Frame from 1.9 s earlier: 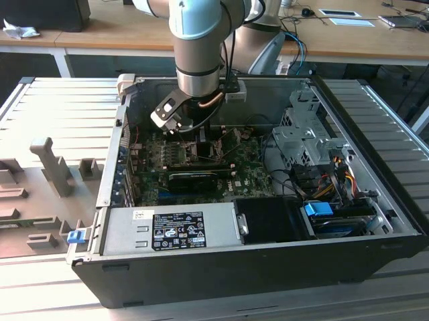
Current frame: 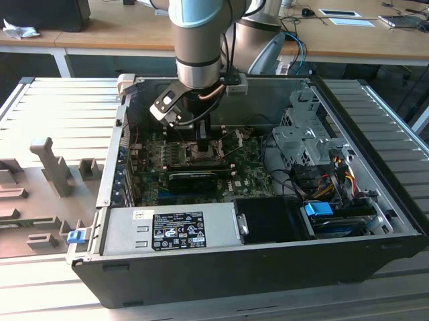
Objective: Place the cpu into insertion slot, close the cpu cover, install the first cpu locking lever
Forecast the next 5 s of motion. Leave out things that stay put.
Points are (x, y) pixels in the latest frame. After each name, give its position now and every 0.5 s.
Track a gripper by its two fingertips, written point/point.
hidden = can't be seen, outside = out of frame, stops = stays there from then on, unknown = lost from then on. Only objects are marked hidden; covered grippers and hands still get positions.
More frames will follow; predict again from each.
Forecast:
gripper: (206, 160)/(205, 154) (205, 156)/(205, 156) (205, 156)/(205, 156) (205, 155)/(205, 155) (206, 152)/(206, 152) stops

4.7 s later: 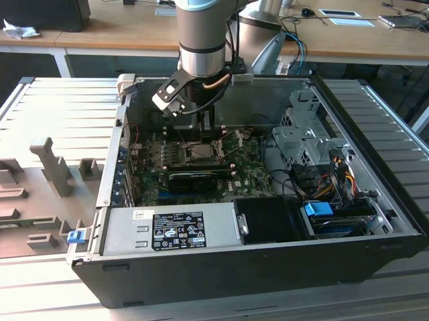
gripper: (209, 150)/(209, 150) (209, 150)/(209, 150) (209, 150)/(209, 150) (209, 150)/(209, 150) (209, 150)/(209, 150) (209, 146)/(209, 146) (209, 141)/(209, 141) stops

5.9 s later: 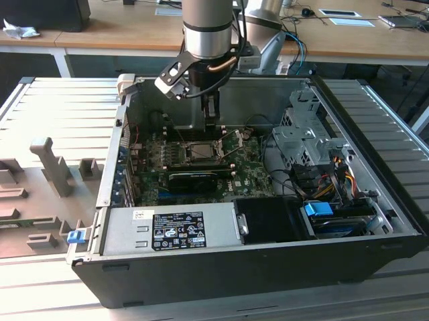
gripper: (212, 140)/(212, 139) (214, 137)/(214, 137) (216, 137)/(216, 137) (221, 137)/(221, 137) (225, 137)/(225, 137) (229, 137)/(229, 136) (233, 136)/(233, 136) (236, 136)/(236, 136) (239, 136)/(239, 136) (241, 136)/(241, 135) (245, 135)/(245, 135)

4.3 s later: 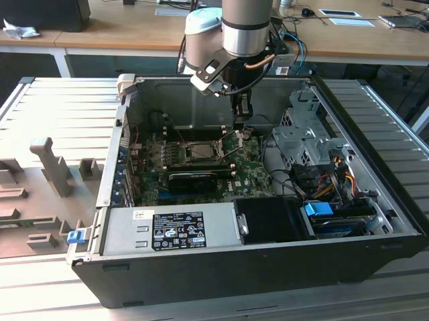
gripper: (240, 136)/(240, 136) (243, 136)/(243, 135) (247, 135)/(247, 135) (251, 135)/(251, 135) (254, 135)/(254, 135) (255, 137)/(255, 137) (254, 141)/(254, 140) (254, 145)/(254, 145) (249, 145)/(249, 145) (246, 145)/(246, 145) (244, 145)/(244, 145)

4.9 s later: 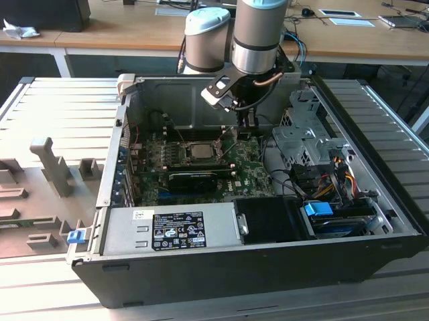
gripper: (245, 145)/(245, 145) (243, 145)/(242, 145) (242, 145)/(242, 145) (242, 145)/(241, 145) (241, 145)/(241, 145) (239, 145)/(239, 145) (238, 145)/(238, 145) (237, 145)/(237, 145) stops

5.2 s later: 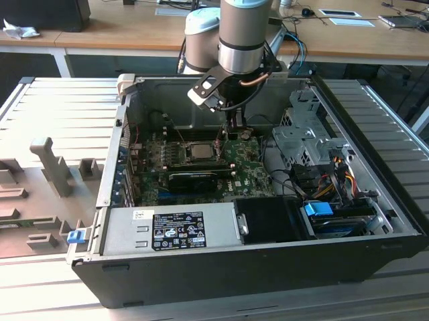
metal CPU socket cover: (221, 140) (220, 140) (220, 139) (219, 139) (216, 141) (212, 144) (208, 147) (203, 150) stops
gripper: (234, 146)/(234, 145) (234, 146)/(234, 145) (232, 146)/(232, 146) (230, 146)/(230, 146) (229, 146)/(229, 146) (229, 146)/(229, 146) (228, 146)/(228, 146) (226, 146)/(226, 146) (225, 146)/(225, 146) stops

